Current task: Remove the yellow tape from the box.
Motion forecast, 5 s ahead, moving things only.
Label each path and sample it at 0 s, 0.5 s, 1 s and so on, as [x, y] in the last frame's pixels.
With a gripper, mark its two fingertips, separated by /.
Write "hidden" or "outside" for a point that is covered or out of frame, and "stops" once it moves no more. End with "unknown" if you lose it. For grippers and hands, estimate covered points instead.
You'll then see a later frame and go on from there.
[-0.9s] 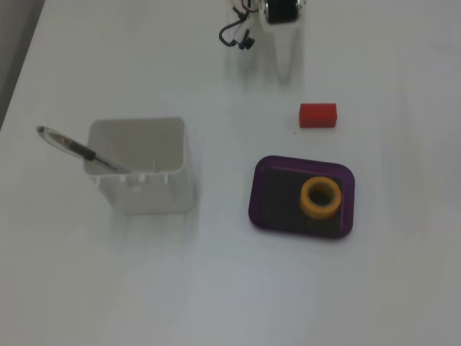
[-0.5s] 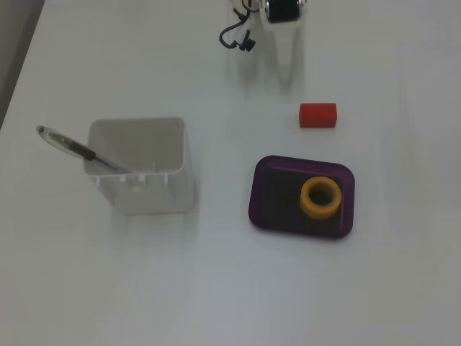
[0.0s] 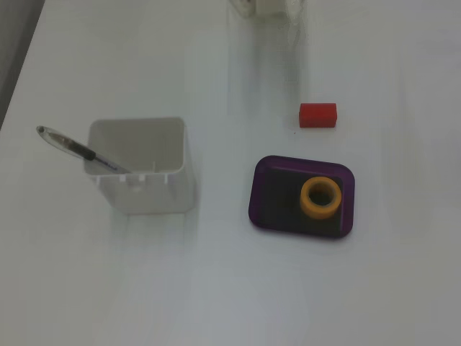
gripper: [293, 33]/[293, 32] [336, 73]/[336, 73] [326, 157]/[335, 169] [304, 182]/[310, 195] [302, 179]/[309, 193] [308, 179]/[315, 192] [336, 172]/[345, 185] [331, 177]/[340, 189] [332, 170]/[341, 184] [327, 172]/[335, 185] [316, 174]/[323, 187]

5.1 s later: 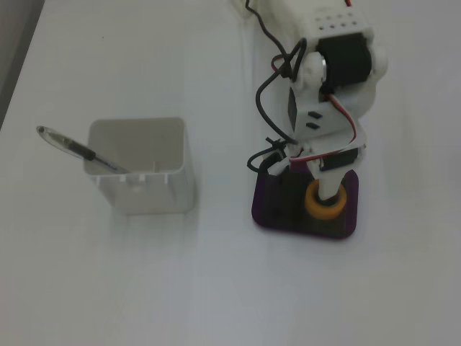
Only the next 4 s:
yellow tape roll: [326, 199] [323, 192] [337, 168] [288, 119] [272, 103] [270, 108] stops
gripper: [314, 174]/[321, 188] [313, 176]/[314, 177] [327, 158]/[327, 158] [291, 106]/[292, 107] [270, 91]/[270, 92] [266, 99]/[267, 102] [253, 57]/[254, 63] [254, 51]/[255, 52] [258, 69]/[255, 72]

